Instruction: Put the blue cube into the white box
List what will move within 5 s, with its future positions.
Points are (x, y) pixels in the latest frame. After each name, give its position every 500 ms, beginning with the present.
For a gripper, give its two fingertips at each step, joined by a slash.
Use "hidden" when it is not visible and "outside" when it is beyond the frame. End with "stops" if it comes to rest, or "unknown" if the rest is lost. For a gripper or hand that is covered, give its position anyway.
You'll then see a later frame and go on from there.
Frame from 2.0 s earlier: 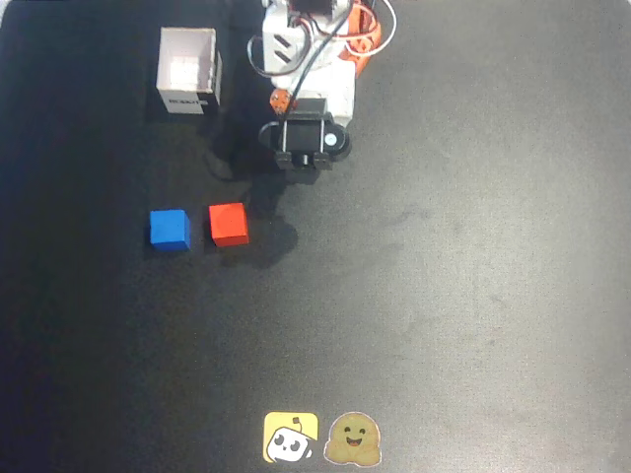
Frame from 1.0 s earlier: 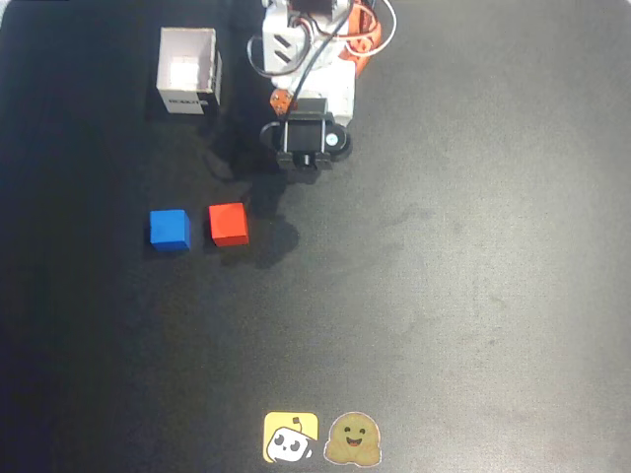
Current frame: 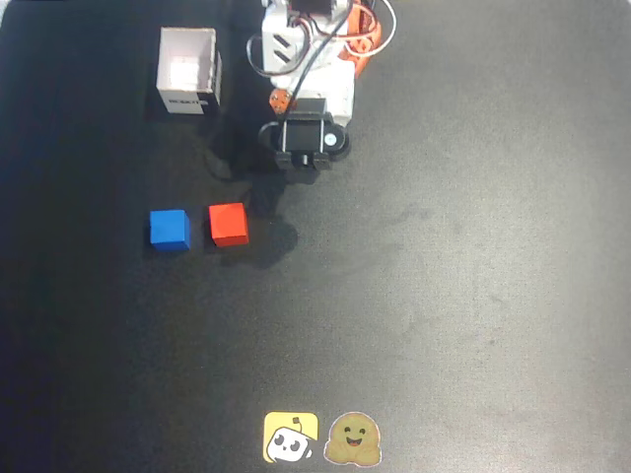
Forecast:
blue cube: (170, 230) (170, 230) (170, 230) (170, 230) (170, 230) (170, 230) (170, 230) (170, 230) (172, 230) (173, 230) (168, 215)
gripper: (317, 162)/(317, 162) (317, 170)/(317, 170) (279, 177)/(277, 176) (228, 212)/(223, 211) (179, 216)/(169, 214) (171, 220)/(143, 214) (183, 233)/(142, 227) (185, 233)/(137, 226) (192, 232)/(144, 227) (194, 240)/(149, 235) (190, 244)/(164, 241)

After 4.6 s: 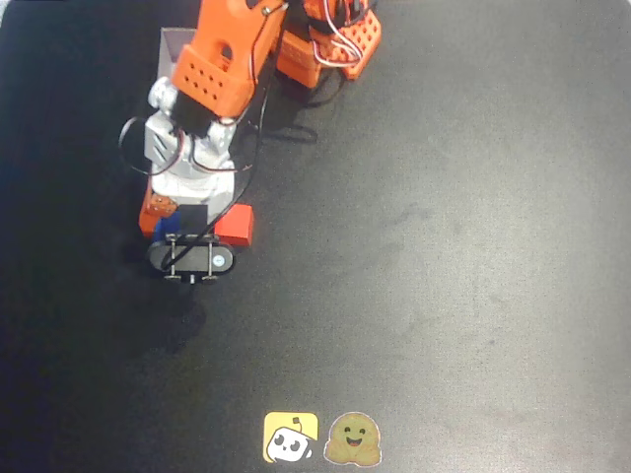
blue cube: (174, 230) (166, 212) (160, 182) (157, 107) (162, 68) (172, 54) (180, 43) (180, 47) (186, 79) stops
gripper: (193, 242)/(155, 238) (192, 240)/(166, 237) (175, 204)/(148, 197) (158, 136)/(132, 123) (168, 79)/(144, 61) (186, 62)/(166, 42) (188, 62)/(169, 42) (190, 65)/(170, 42) (185, 61)/(181, 56) (191, 124)/(190, 124) (307, 164)/(307, 164)

